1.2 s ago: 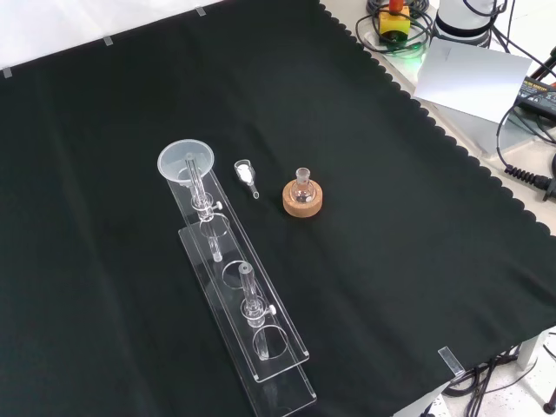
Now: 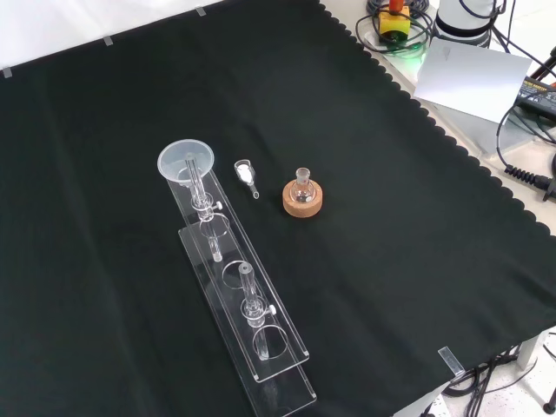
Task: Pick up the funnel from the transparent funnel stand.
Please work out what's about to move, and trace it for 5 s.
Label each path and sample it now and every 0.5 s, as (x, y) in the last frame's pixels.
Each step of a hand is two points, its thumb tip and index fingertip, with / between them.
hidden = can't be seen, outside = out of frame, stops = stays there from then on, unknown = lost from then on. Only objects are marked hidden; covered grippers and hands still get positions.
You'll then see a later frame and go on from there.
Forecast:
five-fingered robot hand: outside outside outside (210, 66)/(128, 57) (209, 102)/(123, 102) (215, 122)/(126, 125) (221, 143)/(129, 148) (224, 154)/(132, 160) (225, 162)/(136, 169) (226, 171)/(139, 178) (225, 174)/(143, 183)

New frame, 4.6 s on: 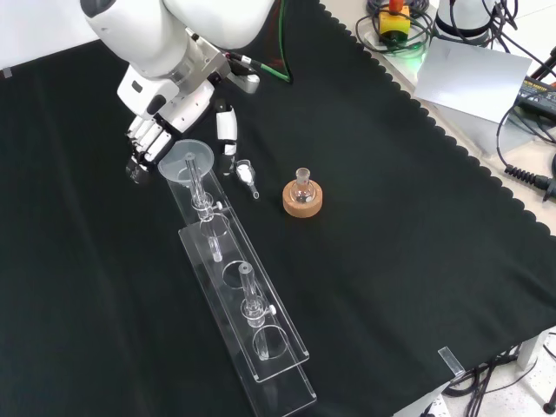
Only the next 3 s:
translucent plastic funnel: (186, 163) (187, 164) (186, 158) (184, 142) (196, 115) (217, 82) (229, 63)
five-fingered robot hand: (227, 173)/(140, 180) (225, 175)/(144, 184) (222, 169)/(146, 179) (219, 155)/(143, 162) (229, 128)/(153, 130) (248, 96)/(171, 92) (260, 76)/(182, 70)

